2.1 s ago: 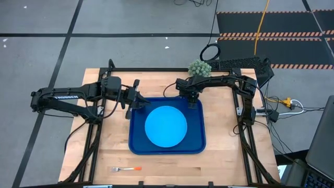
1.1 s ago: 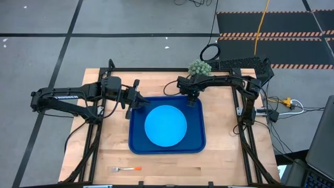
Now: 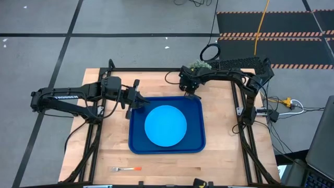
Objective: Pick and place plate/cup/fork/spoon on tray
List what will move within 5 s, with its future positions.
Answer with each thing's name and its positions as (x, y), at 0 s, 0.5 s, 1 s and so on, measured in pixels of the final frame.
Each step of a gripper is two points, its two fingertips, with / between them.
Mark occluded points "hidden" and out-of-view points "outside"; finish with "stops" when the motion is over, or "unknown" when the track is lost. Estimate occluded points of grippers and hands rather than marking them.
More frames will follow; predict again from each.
metal spoon with dark handle: (190, 93) (190, 93) (190, 93) (190, 93) (191, 93) (191, 92) (191, 90) (193, 89) (197, 98) (202, 113) (196, 117)
robot's left gripper: (151, 103)/(151, 104) (151, 102)/(151, 104) (151, 102)/(151, 104) (151, 101)/(151, 103) (151, 101)/(151, 103) (151, 101)/(151, 103) (151, 101)/(151, 103) (151, 101)/(151, 103) (152, 96)/(151, 98) (150, 84)/(151, 85) (148, 81)/(149, 83)
robot's right gripper: (188, 91)/(188, 88) (186, 93)/(187, 90) (186, 92)/(187, 90) (187, 93)/(188, 90) (187, 92)/(187, 89) (188, 93)/(189, 91) (189, 92)/(189, 92) (186, 84)/(186, 84) (196, 94)/(196, 94) (197, 109)/(197, 109) (192, 113)/(192, 113)

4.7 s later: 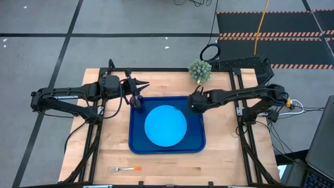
metal spoon with dark handle: (199, 113) (195, 120) (195, 123) stops
robot's left gripper: (149, 83)/(150, 84) (147, 81)/(148, 83) (146, 83)/(147, 85) (146, 86)/(146, 87) (146, 86)/(146, 87) (145, 87)/(145, 88) stops
robot's right gripper: (194, 109)/(194, 109) (192, 115)/(192, 115) (194, 118)/(194, 118) (194, 118)/(194, 118) (195, 117)/(196, 117) (195, 117)/(196, 117) (190, 117)/(191, 116) (189, 118)/(190, 117) (187, 124)/(188, 124) (184, 125)/(185, 125) (182, 125)/(183, 124)

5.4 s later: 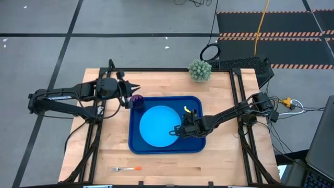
robot's left gripper: (140, 86)/(140, 87) (139, 86)/(140, 88) (136, 88)/(137, 90) (132, 88)/(132, 90) (134, 108)/(134, 110) (130, 139)/(129, 140) (120, 166)/(120, 167) (121, 171)/(121, 173) (126, 175)/(125, 176) (124, 169)/(123, 172) (125, 166)/(124, 172)
robot's right gripper: (181, 125)/(182, 125) (181, 125)/(182, 125) (177, 122)/(178, 121) (155, 134)/(156, 130) (155, 133)/(156, 128) (175, 115)/(177, 110) (187, 106)/(190, 102) stops

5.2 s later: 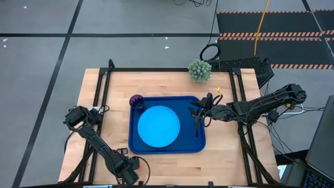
fork with orange handle: (126, 169) (126, 168) (126, 168) (131, 167) (144, 152) (157, 137) (168, 124) (174, 120) (179, 116) (182, 114) (183, 113)
robot's left gripper: (124, 165)/(124, 172) (124, 165)/(125, 171) (125, 167)/(125, 168) (128, 164)/(128, 165) (146, 141)/(146, 141) (163, 125)/(163, 125) (170, 120)/(170, 120) (179, 115)/(179, 115) (182, 113)/(182, 113) (182, 111)/(182, 111) (182, 110)/(182, 110)
robot's right gripper: (188, 107)/(190, 103) (188, 107)/(190, 103) (188, 107)/(190, 103) (188, 108)/(190, 104) (189, 111)/(191, 107) (196, 112)/(199, 109) (208, 109)/(212, 106) (212, 108)/(215, 105) (199, 109)/(202, 106) (193, 116)/(195, 114) (188, 119)/(190, 116)

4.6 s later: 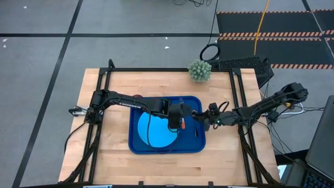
fork with orange handle: (183, 114) (183, 113) (183, 113) (183, 112) (183, 111) (185, 114) (186, 121) (189, 125) (190, 124) stops
robot's left gripper: (182, 111)/(182, 111) (182, 110)/(182, 110) (183, 110)/(182, 110) (182, 110)/(182, 110) (186, 110)/(183, 110) (179, 88)/(177, 90) (165, 74)/(166, 78) (160, 68)/(160, 72) (158, 63)/(159, 67) stops
robot's right gripper: (193, 117)/(194, 115) (186, 119)/(187, 117) (181, 119)/(182, 116) (182, 116)/(182, 116) (182, 115)/(182, 115) (184, 118)/(184, 118) (184, 126)/(184, 126) (187, 131)/(187, 131) (188, 130)/(188, 130) stops

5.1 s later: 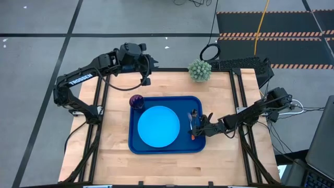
robot's left gripper: (158, 62)/(158, 66) (158, 63)/(158, 67) (158, 64)/(159, 68) (163, 75)/(162, 79) (168, 66)/(167, 71) (170, 64)/(170, 68) (149, 79)/(150, 83) (148, 87)/(149, 90) (148, 89)/(149, 92) (148, 93)/(149, 97) (148, 93)/(149, 97)
robot's right gripper: (187, 132)/(190, 132) (185, 131)/(188, 131) (185, 131)/(187, 130) (188, 124)/(188, 119) (190, 122)/(190, 117) (191, 117)/(191, 112) (199, 116)/(199, 111) (194, 120)/(192, 116) (190, 118)/(188, 113) (189, 115)/(188, 111) (189, 115)/(187, 110)

